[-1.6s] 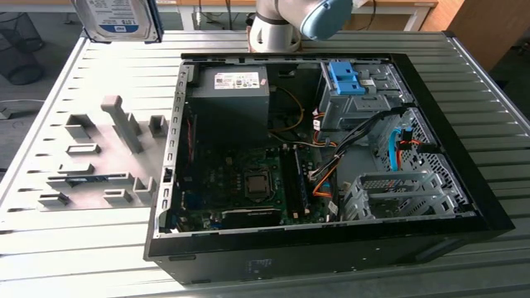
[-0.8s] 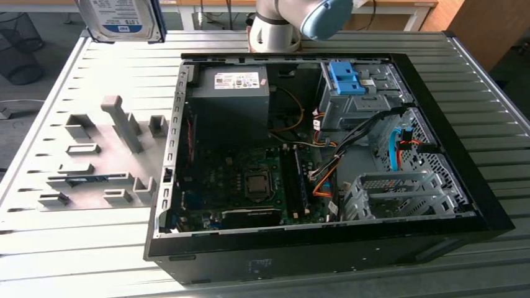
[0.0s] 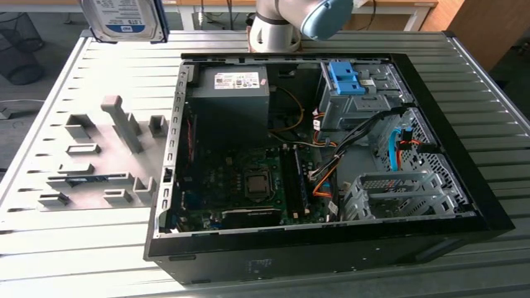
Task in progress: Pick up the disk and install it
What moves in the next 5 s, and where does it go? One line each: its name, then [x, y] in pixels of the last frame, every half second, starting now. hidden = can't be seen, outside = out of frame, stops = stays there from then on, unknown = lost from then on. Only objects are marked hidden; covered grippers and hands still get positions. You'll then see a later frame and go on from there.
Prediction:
hard disk in blue caddy: [122, 6] [123, 6] [125, 6] [127, 6] [128, 6] [130, 6] [132, 6] [134, 6] stops

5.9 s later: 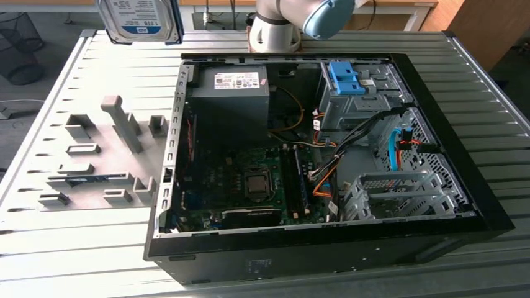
hard disk in blue caddy: [138, 7] [139, 7] [140, 8] [139, 9] [140, 9] [141, 10] [145, 10] [148, 10] [149, 11] stops

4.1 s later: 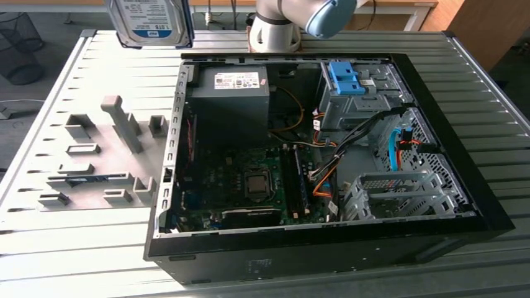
hard disk in blue caddy: [149, 11] [151, 11] [153, 12] [155, 13] [157, 13] stops

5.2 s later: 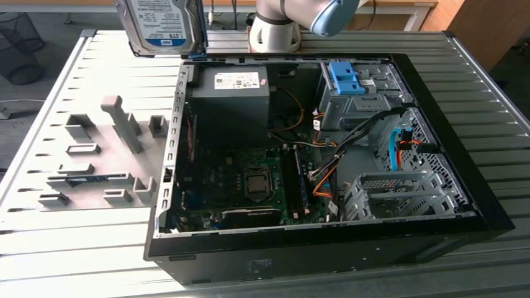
hard disk in blue caddy: [161, 16] [163, 16] [164, 16] [164, 16] [168, 16] [173, 16] [177, 16] [181, 16] stops

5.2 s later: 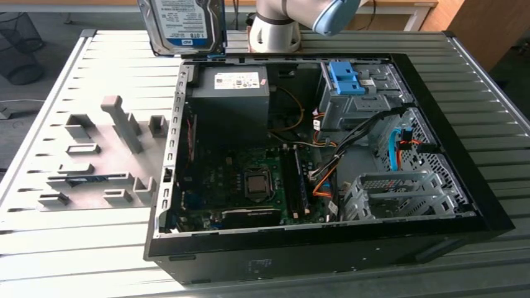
hard disk in blue caddy: [182, 16] [182, 16] [183, 16] [183, 16] [185, 16] [185, 16] [186, 16] [188, 16] [191, 16] [196, 16] [200, 16]

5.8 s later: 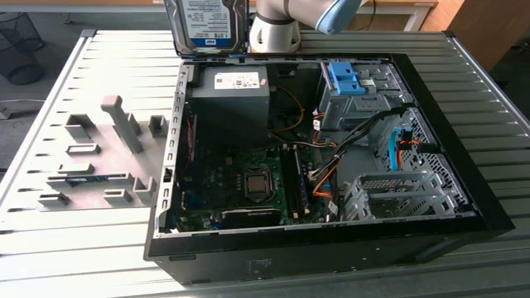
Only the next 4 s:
hard disk in blue caddy: [207, 16] [210, 19] [213, 22] [216, 24] [219, 27] [228, 32] [237, 37] [246, 41] [254, 44]

